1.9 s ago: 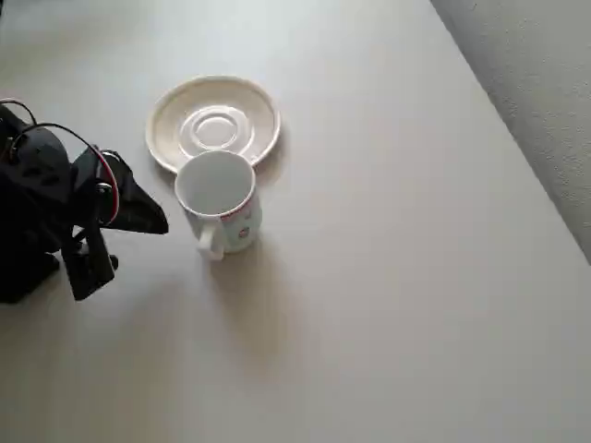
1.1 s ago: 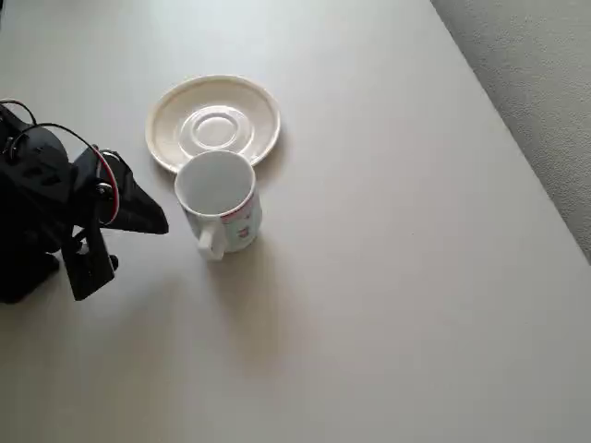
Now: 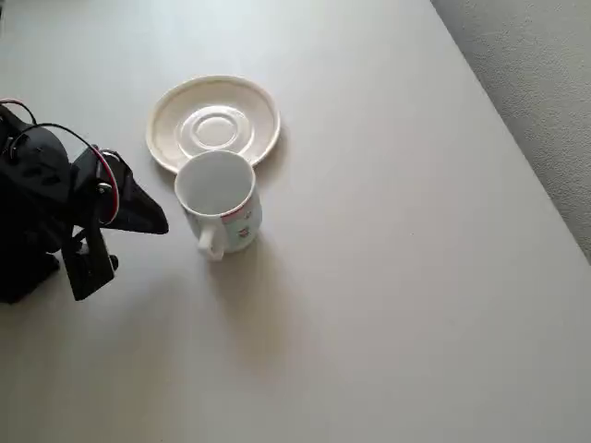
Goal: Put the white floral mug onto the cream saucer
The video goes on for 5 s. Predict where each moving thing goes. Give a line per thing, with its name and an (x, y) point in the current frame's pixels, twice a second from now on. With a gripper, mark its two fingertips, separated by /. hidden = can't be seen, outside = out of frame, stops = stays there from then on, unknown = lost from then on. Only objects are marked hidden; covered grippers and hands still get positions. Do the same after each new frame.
white floral mug: (219, 202) (219, 202) (219, 202) (219, 202) (219, 202) (219, 202) (206, 166) (193, 129) (190, 108) (193, 97) (199, 100)
black robot gripper: (167, 228)/(164, 233) (167, 228)/(164, 233) (167, 228)/(164, 233) (157, 228)/(152, 234) (177, 168)/(150, 189) (216, 213)/(187, 226) (196, 176)/(175, 187) (176, 139)/(163, 148) (173, 118)/(164, 127) (182, 109)/(173, 118) (190, 112)/(181, 120)

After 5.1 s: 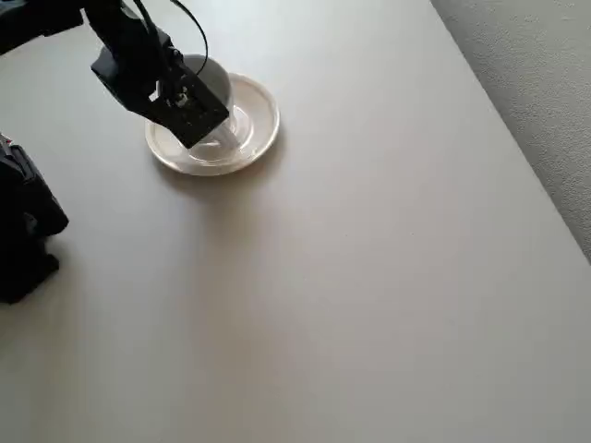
black robot gripper: (192, 113)/(183, 121) (199, 113)/(189, 123) (205, 107)/(185, 121) (201, 83)/(181, 100) (174, 60)/(165, 74) (152, 184)/(150, 187) (153, 221)/(151, 226) stops

